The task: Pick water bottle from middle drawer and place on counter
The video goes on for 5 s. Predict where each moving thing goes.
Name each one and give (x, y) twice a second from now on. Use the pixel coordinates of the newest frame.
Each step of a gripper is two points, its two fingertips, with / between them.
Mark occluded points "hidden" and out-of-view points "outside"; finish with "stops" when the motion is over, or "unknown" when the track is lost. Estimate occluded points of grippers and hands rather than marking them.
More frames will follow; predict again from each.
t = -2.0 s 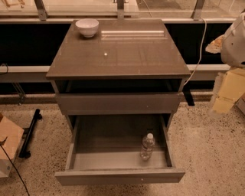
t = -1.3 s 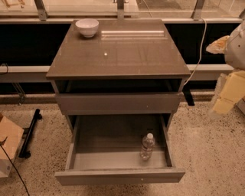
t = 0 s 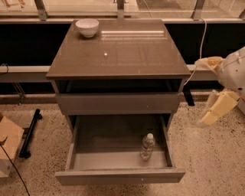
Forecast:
robot gripper with yellow fingers: (199, 125)/(195, 63) (180, 129)/(181, 74) (170, 132)/(172, 84) (165, 135)/(170, 89) (157, 138)/(166, 94) (150, 144)/(162, 105) (148, 150)/(161, 115) (146, 151)/(159, 116) (146, 155)/(159, 121) (145, 156)/(159, 125) (145, 155)/(158, 127)

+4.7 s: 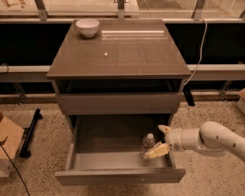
clear plastic water bottle: (147, 147) (147, 147) (147, 147) (147, 146) (146, 145) (148, 139) (151, 122) (154, 104) (154, 92) (154, 89) (156, 73)
robot gripper with yellow fingers: (145, 157)/(158, 126) (145, 154)/(158, 127) (142, 151)/(155, 130) (139, 148)/(150, 134) (137, 145)/(148, 134) (139, 137)/(149, 126) (141, 122)/(151, 107) (142, 105)/(152, 87) (141, 94)/(152, 74) (140, 92)/(151, 72) (141, 79)/(151, 59)

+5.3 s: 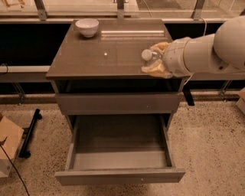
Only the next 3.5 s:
clear plastic water bottle: (156, 61) (156, 53) (152, 51) (145, 52) (141, 52) (137, 51) (133, 55) (132, 59)
robot gripper with yellow fingers: (142, 69)/(150, 48) (142, 61)/(151, 40) (139, 59)/(147, 39) (133, 60)/(140, 41) (131, 59)/(137, 41) (125, 59)/(131, 42) (122, 68)/(131, 39) (122, 75)/(134, 36)

